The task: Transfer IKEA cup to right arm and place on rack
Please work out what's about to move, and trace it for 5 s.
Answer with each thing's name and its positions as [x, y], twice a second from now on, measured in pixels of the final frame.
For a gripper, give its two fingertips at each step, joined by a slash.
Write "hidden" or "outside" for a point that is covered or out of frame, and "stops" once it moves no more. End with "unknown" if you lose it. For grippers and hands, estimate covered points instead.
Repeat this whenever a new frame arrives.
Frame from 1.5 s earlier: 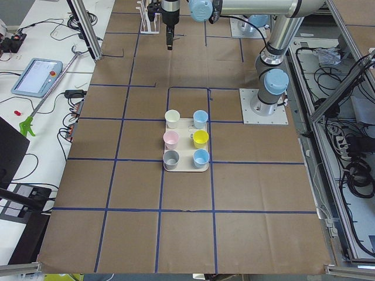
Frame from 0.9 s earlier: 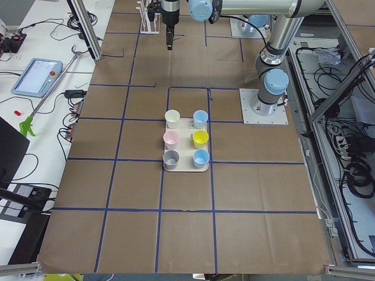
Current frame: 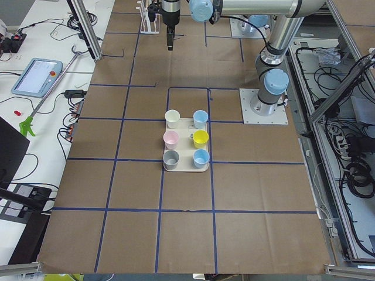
cream cup: [172, 119] [172, 119] [172, 119] [172, 119] [172, 119] [172, 119] [174, 118] [176, 118] [178, 117] [168, 102] [158, 85]
robot's left gripper: [171, 50]/[172, 39] [172, 59]/[172, 47] [171, 83]/[172, 69] [172, 102]/[173, 88] [172, 112]/[174, 98] [172, 117]/[174, 104] [173, 118]/[174, 107] [174, 116]/[175, 112] [179, 112]/[179, 112] [174, 101]/[174, 101] [158, 76]/[158, 76]
robot's right gripper: outside outside outside outside outside outside outside outside/[163, 0] outside outside/[172, 1] outside/[173, 0]

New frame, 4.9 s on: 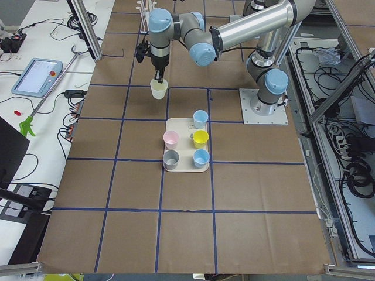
cream cup: [159, 88] [156, 66] [153, 43] [151, 21] [157, 20] [163, 18] [169, 17] stops
robot's left gripper: [160, 81]/[160, 81] [151, 48]/[152, 48] [148, 23]/[148, 22] [158, 19]/[158, 18] [170, 17]/[170, 16] [174, 13]/[174, 13] stops
robot's right gripper: outside/[173, 0] outside outside outside/[172, 3] outside/[174, 5] outside/[174, 12] [167, 2]/[175, 16] [165, 6]/[174, 21] [164, 8]/[172, 22] [162, 11]/[171, 25] [162, 13]/[170, 25]

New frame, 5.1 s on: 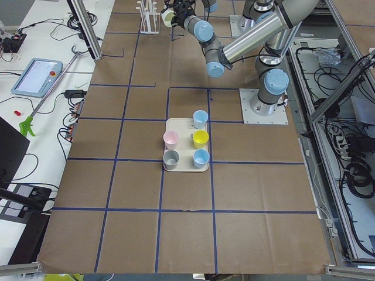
cream cup: [168, 18] [168, 17] [169, 17] hidden hidden hidden hidden hidden [132, 1] [134, 4] [137, 10]
robot's left gripper: [175, 14]/[175, 14] [174, 14]/[176, 13] [170, 17]/[180, 9] [162, 26]/[174, 15] [153, 42]/[161, 28] [146, 54]/[150, 40] [159, 52]/[160, 39] [181, 50]/[181, 37] [192, 63]/[193, 51] [203, 88]/[203, 75] [203, 107]/[203, 94]
robot's right gripper: [162, 14]/[169, 25] [162, 14]/[169, 24] [162, 14]/[169, 24] [160, 13]/[166, 24] [153, 4]/[158, 14] outside/[151, 2] outside outside outside [129, 0]/outside [131, 4]/outside

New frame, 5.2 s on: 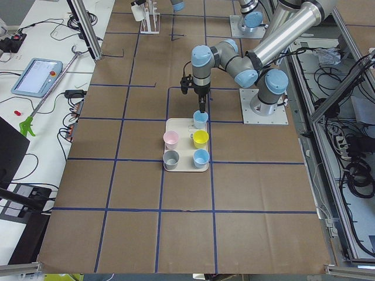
light blue cup: [200, 119] [200, 119] [201, 120] [196, 115] [179, 98] [162, 81] [150, 63] [148, 44] [146, 26] [148, 16] [152, 14]
robot's left gripper: [203, 112]/[202, 99] [202, 118]/[202, 106] [202, 119]/[202, 109] [201, 114]/[202, 114] [194, 107]/[194, 106] [173, 85]/[173, 85] [147, 49]/[147, 48] [143, 22]/[143, 22] [150, 18]/[151, 18] [155, 11]/[155, 11] [159, 12]/[160, 12]
robot's right gripper: [132, 5]/outside [131, 1]/outside outside outside outside outside/[159, 1] outside/[161, 1] outside/[162, 1] outside/[162, 2] outside/[162, 5] outside/[162, 9]

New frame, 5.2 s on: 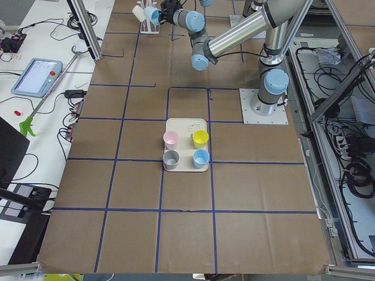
light blue cup: [153, 15] [153, 15] [153, 15] [153, 15] [153, 15] [153, 16] [151, 14] [149, 10] [146, 7] [141, 3] hidden
robot's left gripper: [160, 13]/[160, 13] [160, 13]/[160, 13] [160, 14]/[160, 13] [160, 14]/[160, 13] [160, 13]/[160, 13] [159, 13]/[159, 13] [154, 18]/[160, 12] [151, 22]/[161, 11] [147, 34]/[154, 21] [142, 48]/[146, 35] [153, 55]/[154, 42]
robot's right gripper: outside/[161, 10] outside/[157, 14] [149, 4]/[156, 19] [147, 8]/[155, 23] [146, 10]/[153, 23] [146, 12]/[152, 22] [146, 12]/[152, 22] [145, 10]/[151, 20] outside/[144, 10] outside outside

